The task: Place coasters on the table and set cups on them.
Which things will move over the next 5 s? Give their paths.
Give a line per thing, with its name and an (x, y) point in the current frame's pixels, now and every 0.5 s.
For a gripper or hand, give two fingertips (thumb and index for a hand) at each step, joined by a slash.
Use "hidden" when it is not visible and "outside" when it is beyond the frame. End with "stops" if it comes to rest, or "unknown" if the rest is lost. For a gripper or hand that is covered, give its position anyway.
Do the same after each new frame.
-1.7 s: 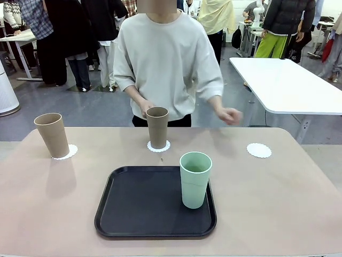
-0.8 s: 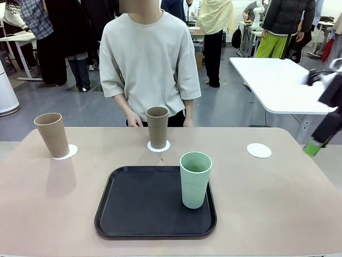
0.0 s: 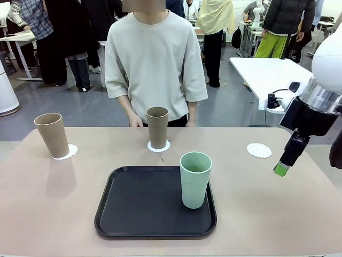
hand on the left: (142, 128)/(138, 134) (136, 131)/(133, 138) (134, 133)/(131, 140) stops
hand on the right: (186, 130)/(188, 137) (190, 132)/(192, 139) stops
robot's right gripper: (286, 160)/(278, 173) (273, 144)/(270, 162) (237, 159)/(240, 175) (237, 169)/(243, 185) (229, 160)/(238, 181) (219, 166)/(229, 188) (211, 167)/(219, 188) (207, 170)/(215, 191) (203, 171)/(211, 191) (198, 175)/(206, 194) (193, 177)/(200, 196)

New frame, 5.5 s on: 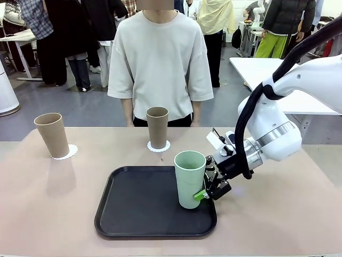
light green cup: (190, 179) (189, 179) (190, 168) (195, 140) (200, 117) (218, 110) (260, 88) (287, 72) (285, 79) (277, 101) (275, 114)
robot's right gripper: (187, 178)/(194, 196) (184, 188)/(185, 193) (184, 181)/(191, 196) (190, 143)/(195, 158) (193, 129)/(198, 144) (212, 117)/(217, 131) (267, 92)/(270, 102) (279, 84)/(281, 93) (275, 90)/(280, 100) (270, 108)/(276, 115) (268, 123)/(274, 129)

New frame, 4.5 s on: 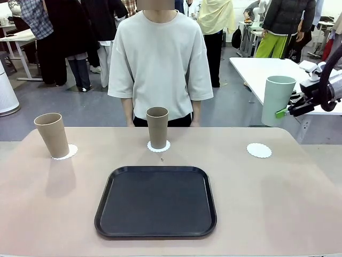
light green cup: (277, 101) (275, 114) (273, 121) (270, 124) (268, 126) (267, 130) (265, 133) stops
robot's right gripper: (270, 108)/(276, 115) (268, 123)/(274, 129) (269, 127)/(276, 134) (268, 127)/(275, 135) (261, 132)/(269, 141) (261, 134)/(268, 143) (259, 138)/(266, 148) stops

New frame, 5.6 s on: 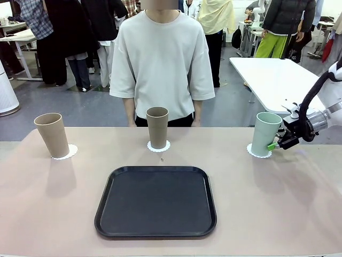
robot's right gripper: (261, 138)/(269, 148) (263, 140)/(271, 150) (266, 140)/(273, 149) (289, 137)/(294, 147) (313, 118)/(318, 132) (309, 109)/(318, 127) (316, 101)/(306, 113) (317, 100)/(303, 110) (316, 100)/(303, 110) (318, 106)/(303, 114) (324, 126)/(322, 111)

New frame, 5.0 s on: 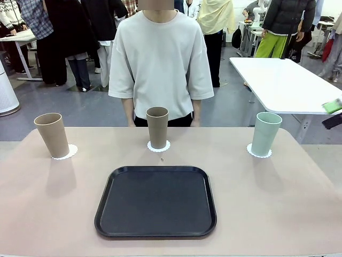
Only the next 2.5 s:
robot's right gripper: (324, 126)/(322, 111) outside outside outside stops

